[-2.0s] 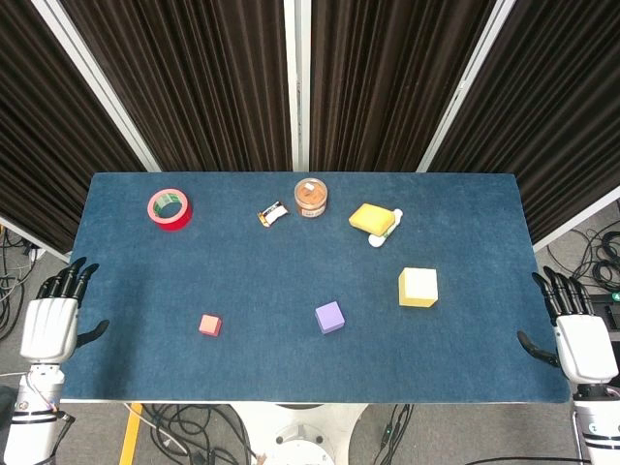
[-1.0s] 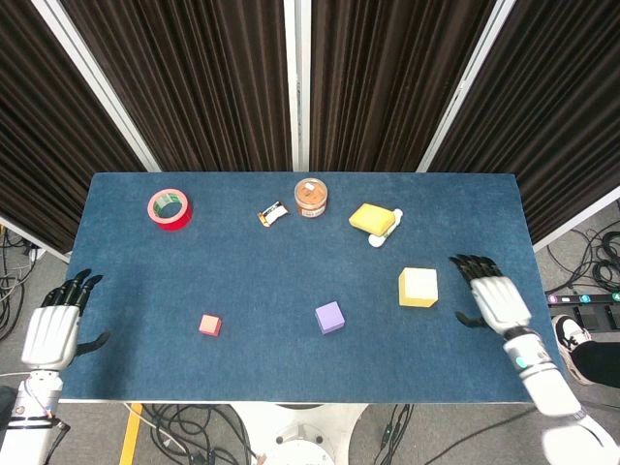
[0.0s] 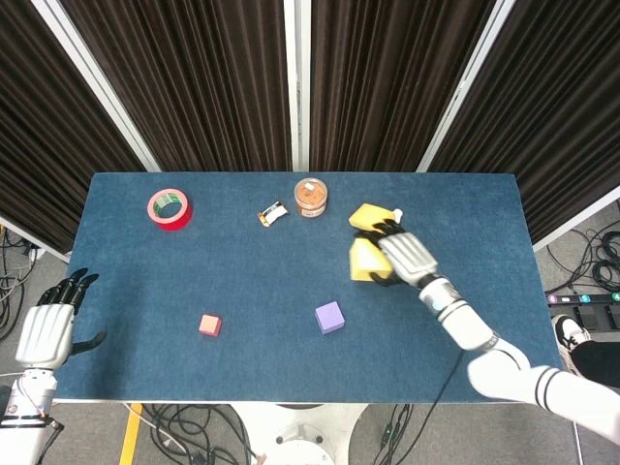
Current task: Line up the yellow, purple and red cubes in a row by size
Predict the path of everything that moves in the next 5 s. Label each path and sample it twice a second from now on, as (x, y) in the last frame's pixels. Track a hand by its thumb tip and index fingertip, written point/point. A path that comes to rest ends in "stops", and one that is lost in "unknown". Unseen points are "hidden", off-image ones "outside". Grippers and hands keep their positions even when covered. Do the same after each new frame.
large yellow cube: (369, 260) (312, 260) (288, 263) (288, 263) (288, 263) (288, 263) (288, 263) (288, 263) (285, 264) stops
medium purple cube: (329, 318) (329, 318) (329, 318) (329, 318) (329, 318) (332, 314) (345, 293) (340, 258) (315, 262) (312, 267) (312, 266)
left robot hand: (105, 334)/(97, 276) (100, 339)/(91, 280) (98, 343)/(89, 284) (100, 338)/(90, 281) (102, 338)/(92, 280) (99, 341)/(88, 282) (96, 344)/(84, 285) (97, 345)/(86, 286) (99, 347)/(89, 287) stops
right robot hand: (372, 276)/(356, 234) (313, 274)/(294, 235) (289, 274)/(268, 233) (296, 280)/(275, 234) (364, 327)/(335, 278) (350, 331)/(320, 290) (353, 304)/(335, 278) (346, 268)/(333, 242) (321, 272)/(307, 246) (317, 277)/(303, 250) (322, 274)/(309, 240)

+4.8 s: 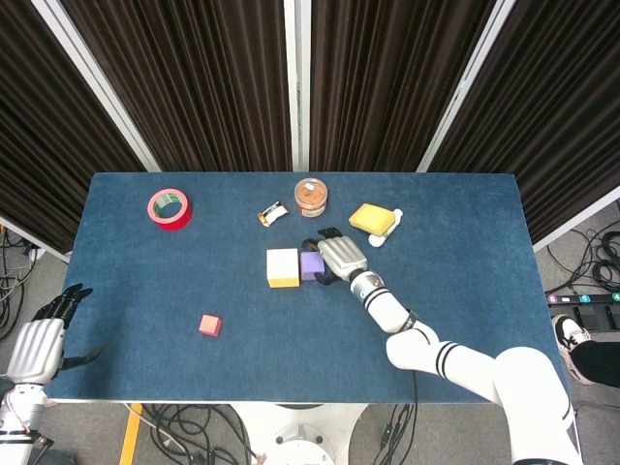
small red cube: (210, 325) (210, 325) (210, 325) (210, 325) (210, 325) (210, 325) (210, 325) (211, 326) (231, 322) (274, 322) (323, 332)
left robot hand: (101, 350)/(91, 291) (101, 349)/(91, 290) (101, 349)/(91, 289) (101, 349)/(93, 289) (107, 346)/(101, 287) (137, 333)/(143, 282) (180, 335)/(194, 293) (205, 343)/(219, 312) (226, 337)/(240, 310) (267, 336)/(285, 311) (313, 343)/(340, 317)
right robot hand: (317, 276)/(303, 247) (330, 270)/(318, 229) (337, 266)/(326, 216) (324, 269)/(312, 218) (323, 269)/(310, 218) (361, 253)/(350, 197) (407, 246)/(400, 187) (427, 250)/(424, 190) (435, 249)/(435, 189) (447, 245)/(449, 184) (456, 243)/(461, 182)

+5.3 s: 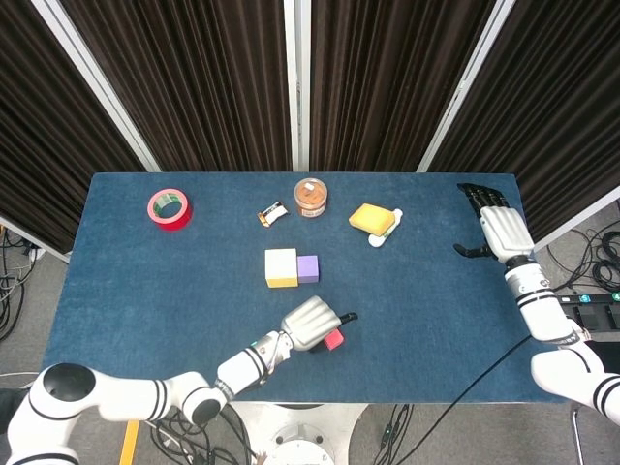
small red cube: (332, 338) (332, 338) (332, 338) (333, 338) (338, 333) (353, 299) (343, 271) (329, 267) stops
left robot hand: (321, 349)/(356, 316) (230, 310)/(245, 266) (149, 311)/(149, 260) (136, 318)/(133, 267) (134, 321)/(131, 269) (133, 322)/(130, 270) (131, 324)/(126, 271) stops
right robot hand: (455, 246)/(458, 185) (423, 280)/(410, 230) (358, 334)/(328, 301) (346, 347)/(316, 322) (349, 341)/(330, 323) (362, 307)/(347, 287) (351, 280)/(341, 258) (336, 276)/(325, 255) (334, 278)/(321, 255) (344, 272)/(331, 238) (343, 268)/(328, 227)

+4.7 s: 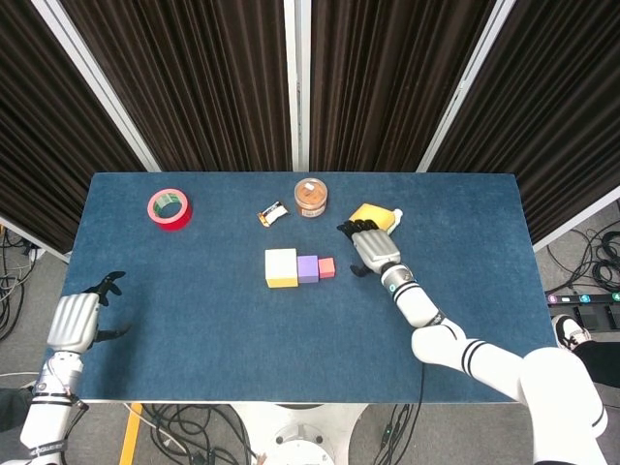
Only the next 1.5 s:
left robot hand: (129, 325)/(124, 273) (127, 326)/(122, 273) (125, 326)/(119, 272) (102, 322)/(96, 269)
right robot hand: (352, 267)/(338, 228) (337, 268)/(322, 227) (333, 269)/(317, 227) (390, 269)/(382, 218)

